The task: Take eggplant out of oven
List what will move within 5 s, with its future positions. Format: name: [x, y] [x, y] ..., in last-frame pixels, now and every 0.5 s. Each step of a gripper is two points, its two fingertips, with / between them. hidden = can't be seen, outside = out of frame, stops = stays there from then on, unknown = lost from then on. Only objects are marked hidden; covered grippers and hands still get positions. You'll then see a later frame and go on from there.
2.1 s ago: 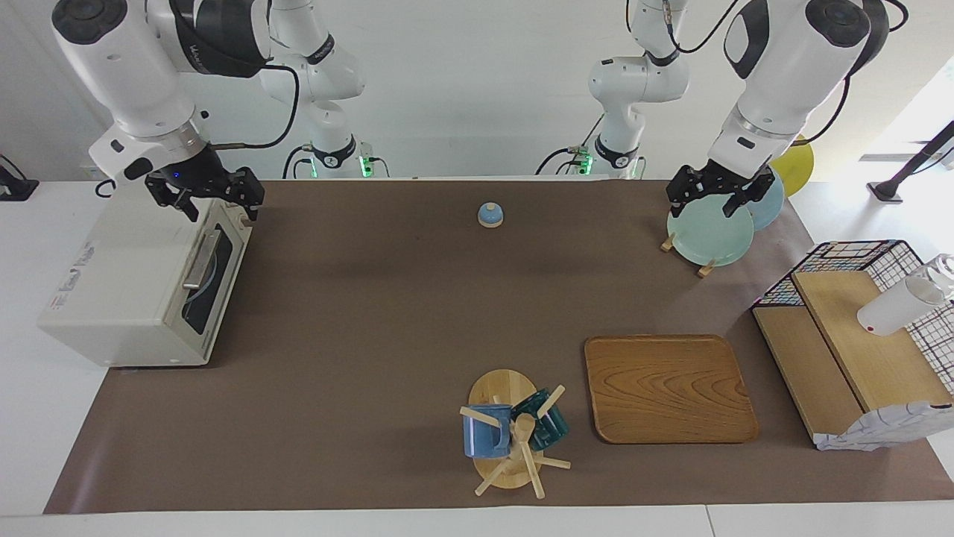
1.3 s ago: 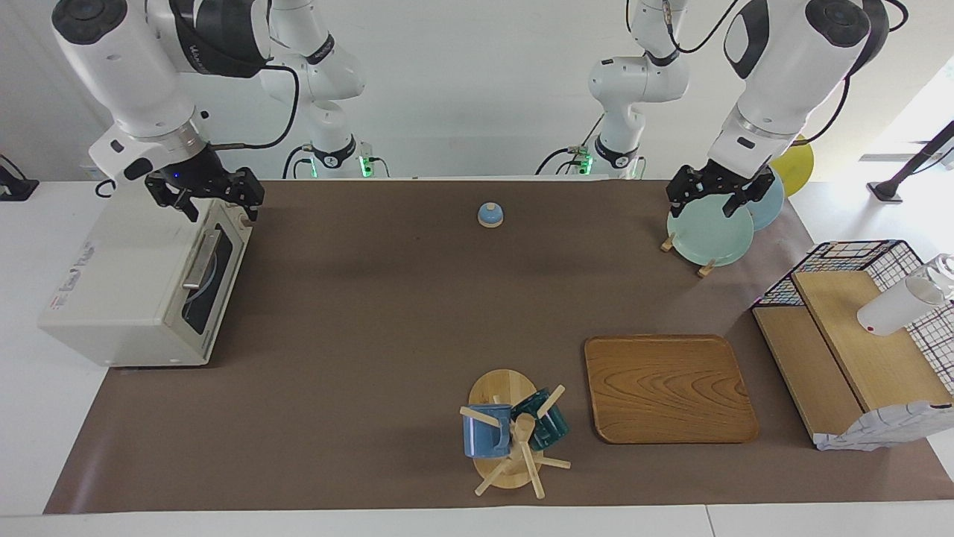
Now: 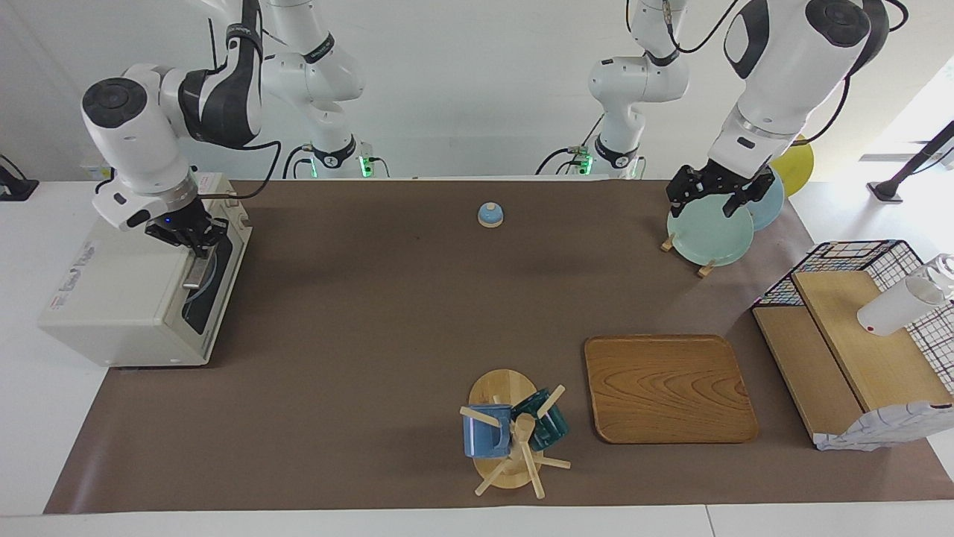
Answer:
oven door with glass window: [213, 282] [213, 282] [226, 283] [255, 293] [259, 301] stops
light blue plate: [207, 276] [207, 276] [207, 276] [207, 276] [207, 276] [208, 276] [213, 276] [215, 277] [215, 278] [221, 281] [324, 277]
dark purple eggplant: hidden hidden [198, 270] [212, 267] [222, 270] [222, 270] [225, 273] [227, 273] [227, 273] [233, 274] [331, 269]
robot's right gripper: [201, 253]/[201, 253] [205, 257]/[206, 257] [268, 281]/[269, 281] [294, 301]/[294, 301] [302, 305]/[302, 305] [304, 302]/[305, 302] [274, 279]/[297, 279] [253, 273]/[275, 275] [248, 274]/[268, 275] [275, 273]/[276, 273] [361, 264]/[362, 264]

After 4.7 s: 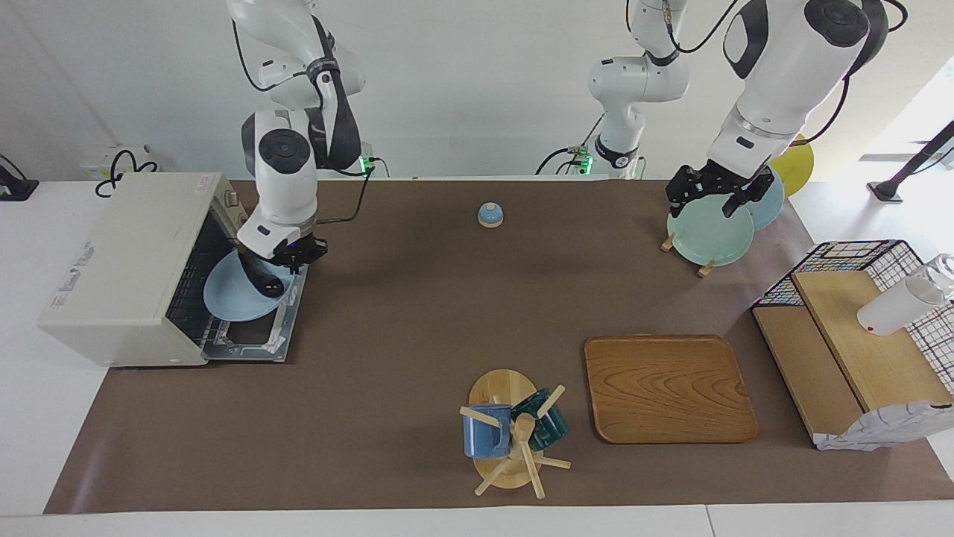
oven door with glass window: [259, 301] [259, 301] [259, 301] [259, 301] [259, 301] [259, 301] [259, 301] [259, 300] [249, 295] [221, 283] [214, 282]
light blue plate: [246, 285] [360, 275] [442, 284] [474, 295] stops
dark purple eggplant: [259, 274] [365, 268] [447, 276] [474, 290] [478, 292] stops
robot's left gripper: [677, 214]/[726, 213] [679, 218]/[727, 217] [680, 218]/[728, 217] [686, 219]/[734, 217] [686, 219]/[734, 216] [633, 232]/[677, 223] [526, 270]/[563, 256] [468, 299]/[500, 283] [462, 303]/[492, 287] [466, 305]/[488, 292] [476, 307]/[488, 300]
robot's right gripper: [292, 271]/[293, 271] [407, 263]/[407, 263] [494, 278]/[495, 278] [512, 288]/[514, 288] [489, 285]/[498, 285] [389, 299]/[390, 300] [317, 312]/[317, 312] [303, 309]/[303, 309] [294, 301]/[294, 301] [220, 265]/[221, 265] [214, 242]/[217, 242]

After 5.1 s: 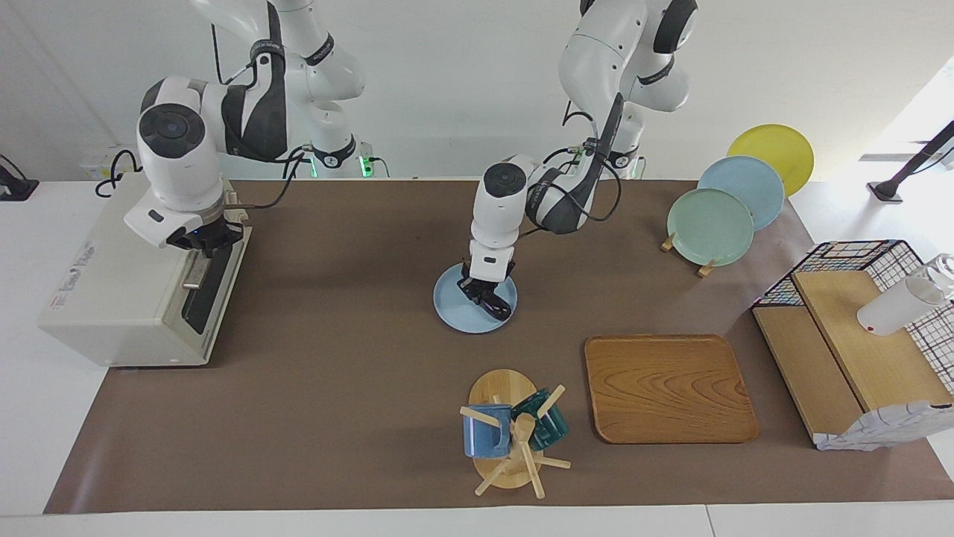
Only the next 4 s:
dark purple eggplant: [486, 295] [539, 302] [637, 341] [674, 376] [672, 390] stops
robot's left gripper: [477, 307]/[488, 301] [531, 310]/[545, 304] [653, 342]/[668, 338] [661, 393]/[675, 390] [662, 396]/[681, 392] [681, 366]/[723, 356] [701, 273]/[747, 263] [689, 220]/[735, 212] [680, 213]/[726, 207]
robot's right gripper: [213, 237]/[220, 237] [209, 233]/[250, 230] [207, 230]/[263, 226] [208, 227]/[264, 224] [199, 222]/[254, 219] stops

